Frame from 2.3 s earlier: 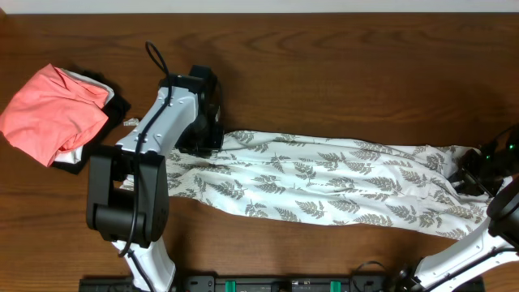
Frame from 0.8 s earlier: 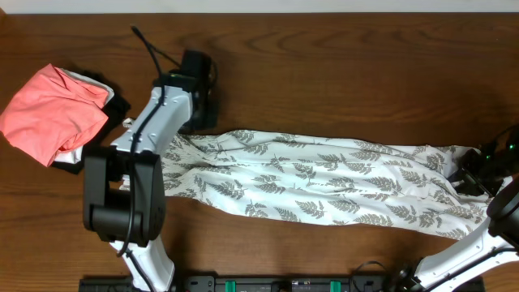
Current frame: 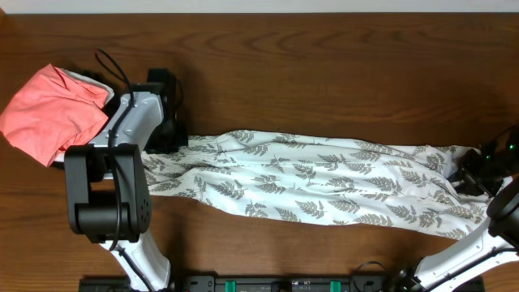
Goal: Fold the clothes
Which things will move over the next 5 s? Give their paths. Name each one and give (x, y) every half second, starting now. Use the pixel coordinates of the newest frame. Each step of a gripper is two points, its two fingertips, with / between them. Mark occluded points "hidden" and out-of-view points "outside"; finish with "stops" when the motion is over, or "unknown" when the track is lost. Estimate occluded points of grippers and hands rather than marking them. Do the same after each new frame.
white fern-print dress: (331, 179) (333, 179) (336, 178) (339, 177) (341, 177) (341, 175) (341, 175) (341, 175) (341, 175) (341, 174) (337, 160)
robot's left gripper: (169, 151)/(171, 151) (164, 157)/(166, 157) (164, 157)/(165, 157) (165, 157)/(166, 157) (158, 155)/(169, 153) (149, 129)/(166, 125) (190, 137)/(199, 136) (198, 161)/(206, 161) (200, 170)/(208, 169) (201, 158)/(210, 158) (202, 154)/(210, 152)
robot's right gripper: (446, 182)/(453, 189) (451, 180)/(457, 188) (460, 171)/(467, 178) (475, 164)/(483, 173) (485, 161)/(495, 172) (503, 125)/(517, 138) (462, 138)/(474, 146) (441, 178)/(453, 186) (437, 182)/(449, 191) (434, 183)/(444, 191) (434, 151)/(444, 158)

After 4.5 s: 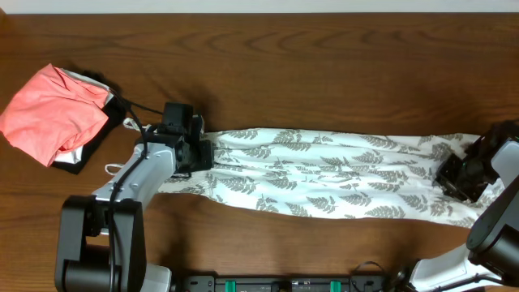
white fern-print dress: (341, 174) (337, 160) (335, 152) (335, 152) (335, 152) (335, 152) (335, 152) (336, 153) stops
robot's right gripper: (434, 183)/(444, 191) (434, 151)/(444, 158) (458, 129)/(476, 146) (506, 137)/outside (491, 148)/(500, 161) (488, 142)/(498, 155) (484, 148)/(484, 148) (499, 148)/(499, 148) (495, 169)/(502, 177) (491, 151)/(492, 153) (477, 166)/(478, 167)

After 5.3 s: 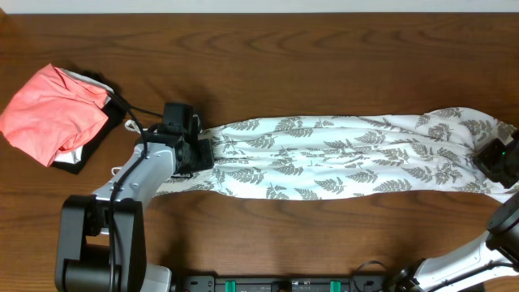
robot's left gripper: (200, 160)/(211, 158) (200, 160)/(211, 158) (200, 160)/(211, 158) (199, 161)/(211, 159) (199, 161)/(211, 159) (199, 162)/(211, 160) (199, 162)/(211, 160) (195, 164)/(213, 161) (152, 160)/(179, 151) (135, 189)/(158, 170) (150, 179)/(171, 164)
robot's right gripper: (478, 162)/(482, 167) outside (505, 166)/outside (497, 154)/(515, 175) (494, 151)/(511, 172) (496, 154)/(509, 171) (495, 159)/(495, 159) stops

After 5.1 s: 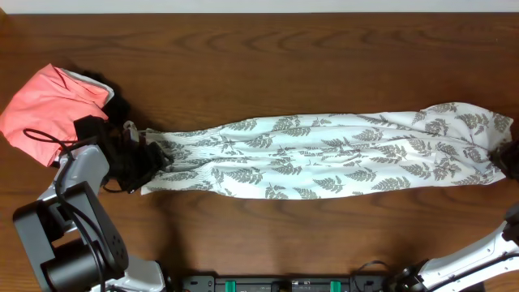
white fern-print dress: (333, 154) (333, 154) (333, 154) (333, 154) (333, 154) (333, 154) (330, 157) (320, 162) (302, 161) (282, 156) (286, 154)
robot's left gripper: (152, 175)/(172, 160) (155, 170)/(173, 156) (131, 170)/(155, 152) (131, 181)/(154, 157) (135, 165)/(153, 143) (150, 160)/(158, 151) (155, 169)/(155, 168) (124, 166)/(124, 165) (106, 163)/(107, 163) (72, 137)/(73, 136) (139, 117)/(140, 117)
robot's right gripper: (494, 159)/(495, 159) (494, 159)/(495, 160) (494, 159)/(494, 160) (494, 159)/(494, 160) (494, 159)/(494, 160) (493, 159)/(494, 160) (493, 159)/(494, 160) (487, 157)/(489, 160) (472, 146)/(477, 154) (483, 135)/(488, 143) (477, 130)/(483, 138)

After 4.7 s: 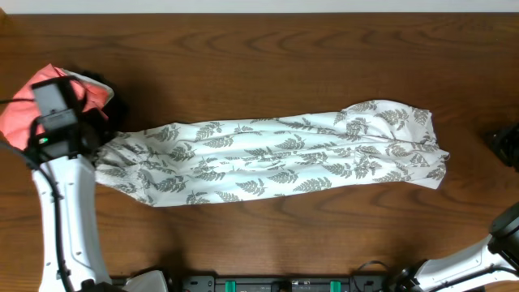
white fern-print dress: (276, 155) (293, 154) (299, 154) (304, 153) (306, 153) stops
robot's left gripper: (89, 131)/(90, 130) (168, 116)/(169, 115) (216, 126)/(217, 126) (235, 131)/(235, 131) (239, 134)/(240, 134) (244, 134)/(246, 134) (241, 135)/(257, 136) (225, 131)/(240, 132) (226, 145)/(233, 145) (185, 146)/(205, 142) (169, 149)/(191, 142)
robot's right gripper: (484, 134)/(490, 142) (474, 129)/(480, 136) (472, 128)/(478, 135) (471, 127)/(476, 135) (471, 127)/(476, 135) (471, 128)/(476, 135) (471, 128)/(476, 135) (470, 128)/(476, 135) (470, 128)/(475, 136) (470, 129)/(475, 136) (465, 137)/(473, 148)

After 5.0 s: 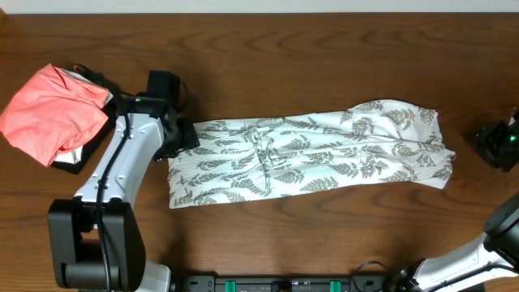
white fern-print dress: (308, 153) (308, 153) (304, 152) (303, 151) (321, 152) (338, 154) (335, 153) (344, 150) (329, 150) (316, 152) (310, 153)
robot's right gripper: (465, 137)/(473, 148) (437, 145)/(446, 160) (415, 134)/(425, 148) (420, 135)/(420, 135) (450, 150)/(450, 150) (464, 148)/(471, 164) (455, 152)/(456, 152) (473, 135)/(473, 135) (412, 110)/(412, 110) (363, 127)/(363, 127) (347, 139)/(347, 139)

